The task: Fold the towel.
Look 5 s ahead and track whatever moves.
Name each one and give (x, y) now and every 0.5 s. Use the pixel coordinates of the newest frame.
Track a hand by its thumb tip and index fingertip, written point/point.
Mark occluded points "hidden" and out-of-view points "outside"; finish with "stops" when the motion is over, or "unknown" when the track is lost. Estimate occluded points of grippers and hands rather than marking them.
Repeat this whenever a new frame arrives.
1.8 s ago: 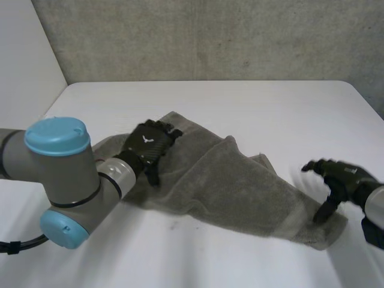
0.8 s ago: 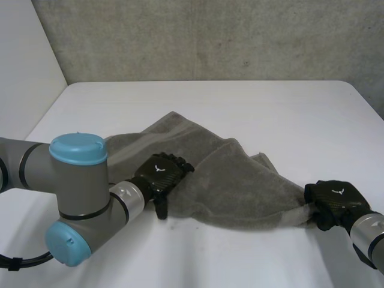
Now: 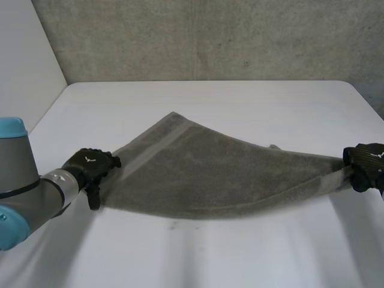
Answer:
grey towel: (207, 172) (207, 172) (207, 172) (207, 173) (209, 175) (211, 177) (211, 177) (219, 179) (198, 120) (187, 126) (189, 162)
left robot hand: (95, 208)/(119, 165) (94, 211)/(115, 174) (91, 195)/(107, 175) (93, 166)/(108, 139) (98, 185)/(114, 158) (99, 205)/(116, 188) (99, 203)/(115, 190) (92, 149)/(103, 142) (79, 58)/(90, 51) (92, 93)/(102, 86) (112, 157)/(136, 113)
right robot hand: (355, 182)/(347, 164) (356, 182)/(347, 164) (357, 182)/(348, 164) (357, 168)/(348, 152) (351, 171)/(341, 156) (345, 180)/(336, 166) (344, 183)/(334, 169) (351, 178)/(339, 166) (346, 65)/(337, 53) (307, 99)/(300, 88) (296, 132)/(288, 121)

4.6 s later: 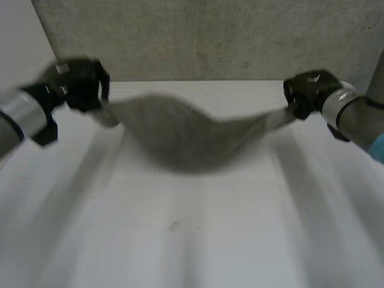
grey towel: (186, 131) (190, 170) (188, 185) (185, 182) (185, 169) (183, 184) (181, 114) (174, 99) (180, 162) (185, 165) (186, 168)
left robot hand: (96, 107)/(105, 100) (116, 169)/(144, 117) (140, 161)/(165, 104) (182, 150)/(202, 105) (173, 118)/(182, 98) (144, 158)/(155, 143) (133, 62)/(142, 49) (138, 105)/(149, 90) (155, 203)/(172, 186) (154, 208)/(170, 191) (160, 212)/(179, 186)
right robot hand: (298, 114)/(290, 103) (296, 136)/(287, 125) (288, 130)/(277, 118) (270, 119)/(255, 103) (267, 117)/(252, 101) (274, 155)/(257, 142) (272, 67)/(256, 50) (247, 99)/(228, 77) (273, 164)/(245, 118) (259, 171)/(241, 138) (261, 169)/(249, 158)

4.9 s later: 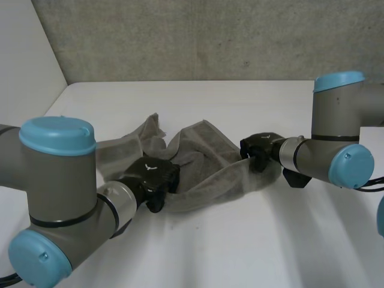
grey towel: (185, 165) (189, 179) (187, 180) (187, 180) (187, 180) (207, 151) (204, 124) (200, 122) (200, 124) (203, 133) (206, 146)
left robot hand: (156, 209)/(173, 191) (178, 223)/(203, 166) (139, 161)/(159, 136) (134, 165)/(151, 146) (129, 169)/(142, 156) (98, 103)/(110, 91) (52, 49)/(61, 33) (65, 72)/(72, 58) (91, 109)/(98, 99) (91, 130)/(98, 120) (82, 127)/(90, 116)
right robot hand: (256, 169)/(244, 157) (280, 170)/(269, 160) (286, 176)/(274, 164) (286, 177)/(275, 165) (287, 179)/(276, 166) (323, 118)/(312, 106) (365, 49)/(351, 29) (343, 72)/(330, 53) (306, 115)/(296, 100) (306, 143)/(295, 131) (329, 143)/(317, 131)

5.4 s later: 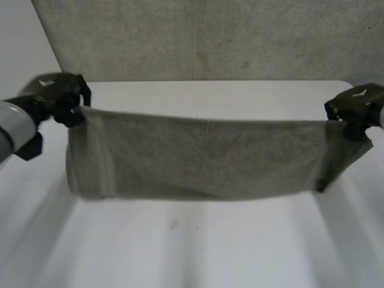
grey towel: (208, 156) (190, 28) (196, 76) (208, 143) (216, 165) (211, 159) (210, 158) (229, 160) (246, 164) (227, 166) (225, 167)
left robot hand: (80, 119)/(88, 106) outside outside (84, 143)/(91, 134) (92, 147)/(99, 137) (111, 137)/(119, 107) (112, 145)/(123, 97) (109, 157)/(122, 104) (111, 163)/(123, 110) (112, 167)/(125, 113) (117, 167)/(131, 113)
right robot hand: (349, 134)/(333, 120) outside outside (331, 150)/(318, 136) (332, 146)/(317, 129) (304, 129)/(289, 99) (307, 152)/(292, 118) (342, 173)/(329, 147) (314, 159)/(300, 135) (205, 172)/(180, 143) (273, 188)/(257, 166)

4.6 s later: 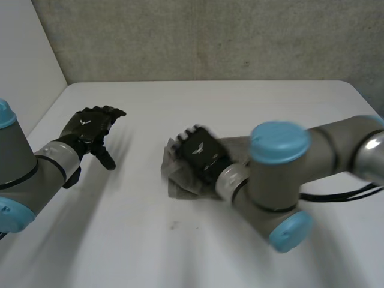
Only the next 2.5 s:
grey towel: (225, 167) (225, 167) (205, 162) (203, 167) (203, 167) (199, 169)
left robot hand: (112, 167)/(125, 114) (118, 167)/(132, 112) (119, 140)/(131, 77) (131, 119)/(136, 56) (188, 188)/(200, 136) (172, 187)/(183, 133)
right robot hand: (202, 179)/(174, 149) (290, 190)/(278, 170) (193, 172)/(173, 151) (217, 161)/(197, 105) (240, 179)/(227, 131) (229, 188)/(212, 145)

